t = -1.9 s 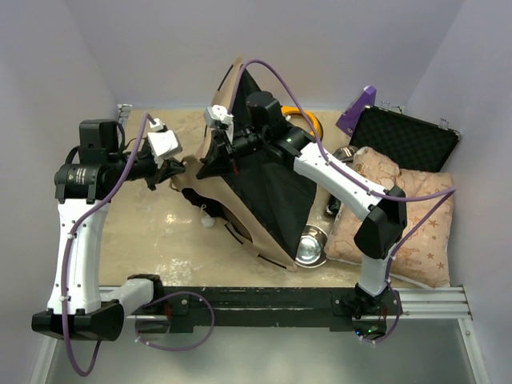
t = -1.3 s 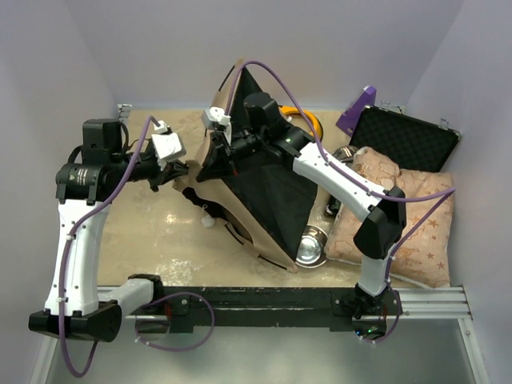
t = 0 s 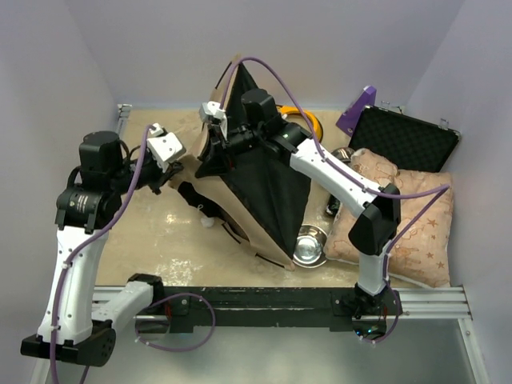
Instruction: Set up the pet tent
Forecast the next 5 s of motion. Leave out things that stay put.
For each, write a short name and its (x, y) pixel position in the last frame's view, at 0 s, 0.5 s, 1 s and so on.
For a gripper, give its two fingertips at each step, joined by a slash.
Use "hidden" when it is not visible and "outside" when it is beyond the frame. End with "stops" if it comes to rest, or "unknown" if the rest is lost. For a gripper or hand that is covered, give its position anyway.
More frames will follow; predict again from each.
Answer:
tan and black pet tent: (246, 171) (237, 162) (233, 158) (227, 150) (213, 126) (215, 129) (217, 132) (208, 139) (210, 140) (215, 143) (221, 145)
steel bowl: (341, 162) (336, 165) (337, 164) (337, 160) (338, 139) (314, 178) (312, 181) (307, 173) (307, 179) stops
robot's left gripper: (182, 165)/(182, 165) (157, 151)/(157, 151) (152, 145)/(153, 145) (145, 138)/(145, 138) (114, 110)/(121, 113) (107, 90)/(139, 109) (175, 113)/(194, 140) (232, 182)/(242, 211) (218, 185)/(218, 185) (197, 200)/(197, 200) (209, 196)/(209, 196)
robot's right gripper: (196, 176)/(194, 169) (245, 131)/(254, 112) (292, 131)/(310, 118) (284, 143)/(284, 143) (269, 120)/(269, 120) (276, 122)/(276, 122) (279, 125)/(279, 125) (280, 132)/(280, 132) (274, 120)/(290, 109) (293, 116)/(307, 75) (291, 147)/(283, 115)

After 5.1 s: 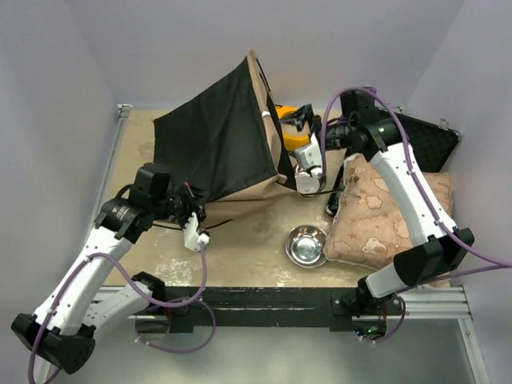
tan and black pet tent: (222, 146) (221, 141) (219, 137) (217, 132) (215, 137) (212, 142) (206, 142) (204, 144) (212, 144) (204, 139) (203, 137)
robot's left gripper: (210, 195)/(210, 195) (217, 180)/(215, 182) (173, 114)/(189, 135) (167, 114)/(189, 135) (201, 104)/(209, 129) (227, 114)/(229, 131) (231, 112)/(232, 120) (232, 111)/(232, 113) (220, 133)/(220, 135) (216, 166)/(217, 167) (217, 172)/(217, 173)
robot's right gripper: (288, 153)/(278, 123) (269, 176)/(261, 164) (254, 144)/(254, 143) (240, 109)/(240, 109) (223, 127)/(223, 127) (217, 124)/(217, 124) (215, 125)/(215, 125) (214, 129)/(214, 129) (214, 134)/(214, 134) (214, 146)/(214, 146) (215, 150)/(215, 150)

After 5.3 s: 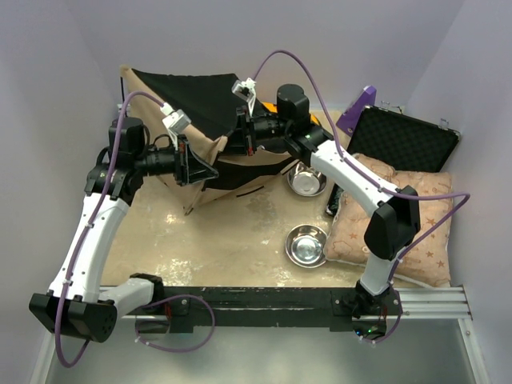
tan and black pet tent: (203, 136) (203, 136) (199, 137) (195, 138) (196, 137) (196, 139) (193, 143) (196, 101) (168, 94) (157, 90) (177, 74)
robot's left gripper: (216, 172)/(217, 173) (216, 173)/(216, 174) (216, 174)/(217, 174) (216, 174)/(217, 174) (207, 167)/(219, 180) (176, 164)/(194, 194) (187, 186)/(187, 187) (165, 113)/(166, 113) (132, 62)/(133, 61) (145, 62)/(146, 62) (145, 63)/(146, 62)
robot's right gripper: (214, 151)/(214, 151) (215, 153)/(215, 153) (215, 156)/(215, 156) (209, 161)/(209, 161) (210, 160)/(210, 160) (210, 157)/(210, 157) (206, 147)/(206, 145) (248, 91)/(267, 64) (282, 163)/(300, 131) (241, 195)/(251, 163) (223, 174)/(237, 151)

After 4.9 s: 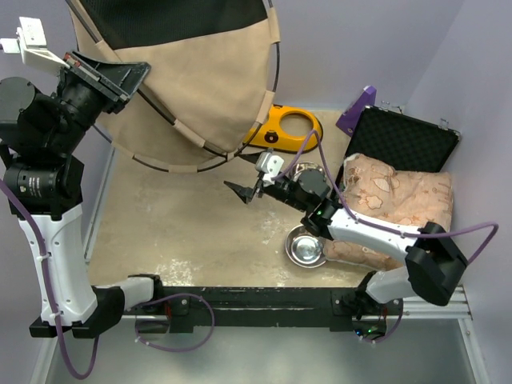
tan and black pet tent: (178, 74) (175, 74) (171, 78) (159, 101) (142, 130) (138, 106) (148, 125) (154, 131) (155, 128) (158, 130) (162, 134)
robot's left gripper: (145, 63)/(145, 62) (145, 59)/(145, 58) (149, 60)/(149, 59) (129, 74)/(141, 62) (103, 86)/(142, 83) (43, 61)/(102, 68) (79, 86)/(126, 90) (133, 131)/(165, 137) (133, 153)/(165, 156) (140, 149)/(169, 153) (154, 155)/(180, 164)
robot's right gripper: (224, 180)/(238, 156) (230, 153)/(240, 142) (232, 154)/(252, 137) (230, 150)/(230, 149) (222, 138)/(222, 137) (208, 116)/(209, 116) (170, 116)/(196, 93) (199, 165)/(216, 140) (184, 163)/(202, 144) (226, 138)/(245, 116) (344, 182)/(371, 164)

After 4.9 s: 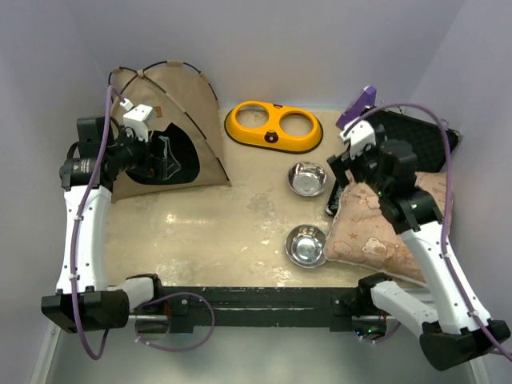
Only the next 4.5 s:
peach and white cushion: (393, 221) (394, 222) (356, 191) (316, 163) (299, 179) (283, 196) (279, 202) (278, 203) (273, 201) (255, 190)
robot's left gripper: (153, 156)/(179, 165) (152, 157)/(179, 167) (151, 155)/(178, 165) (150, 138)/(177, 148) (136, 138)/(167, 145) (150, 162)/(177, 162) (175, 201)/(195, 195) (203, 236)/(215, 223) (230, 227)/(239, 217) (231, 189)/(231, 189)
robot's right gripper: (336, 164)/(365, 146) (359, 208)/(380, 196) (367, 163)/(367, 163) (296, 160)/(296, 159) (243, 199)/(241, 196) (323, 168)/(338, 165) (326, 177)/(344, 169) (321, 176)/(337, 171) (297, 187)/(307, 180) (272, 181)/(273, 181)

